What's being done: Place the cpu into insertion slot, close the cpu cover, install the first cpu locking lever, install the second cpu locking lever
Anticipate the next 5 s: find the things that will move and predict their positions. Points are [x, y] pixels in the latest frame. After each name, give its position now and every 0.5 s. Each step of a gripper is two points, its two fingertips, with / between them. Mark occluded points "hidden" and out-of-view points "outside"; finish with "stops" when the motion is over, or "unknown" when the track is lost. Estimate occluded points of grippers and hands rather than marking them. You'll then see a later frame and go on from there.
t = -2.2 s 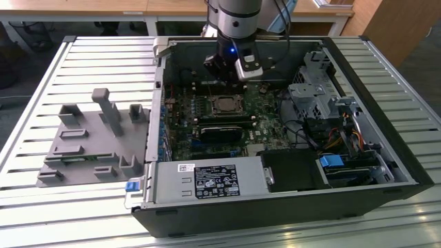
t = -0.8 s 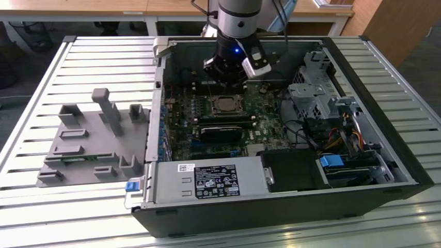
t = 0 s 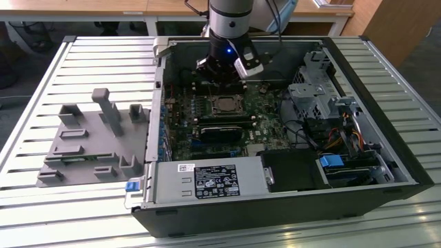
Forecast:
gripper: [221, 97]/[221, 97] [218, 97]/[217, 97] [214, 96]/[214, 96] [211, 95]/[211, 95] [208, 95]/[208, 95] [206, 95]/[205, 95] [204, 94]/[204, 94] [203, 92]/[203, 92] [203, 91]/[203, 91] stops

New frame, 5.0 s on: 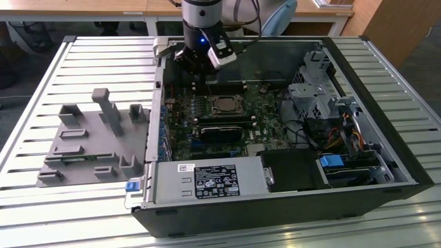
metal cpu locking lever: [209, 90] [209, 90] [209, 90] [209, 90] [211, 88] [217, 89] [220, 90] stops
gripper: [203, 88]/[203, 88] [203, 87]/[203, 87] [203, 87]/[203, 87] [204, 87]/[204, 87] [208, 86]/[208, 86] [213, 86]/[213, 86] [219, 86]/[219, 86] [219, 84]/[219, 84] [219, 85]/[219, 85] [220, 86]/[220, 86] [222, 87]/[222, 87]

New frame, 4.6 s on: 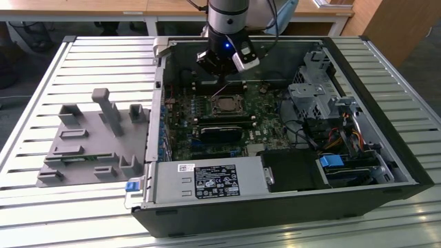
gripper: [221, 87]/[220, 87] [222, 87]/[222, 87] [223, 87]/[223, 87] [225, 88]/[224, 88] [227, 89]/[226, 89] [228, 90]/[228, 90] [229, 91]/[229, 91] [229, 92]/[229, 92] [230, 93]/[230, 93] stops

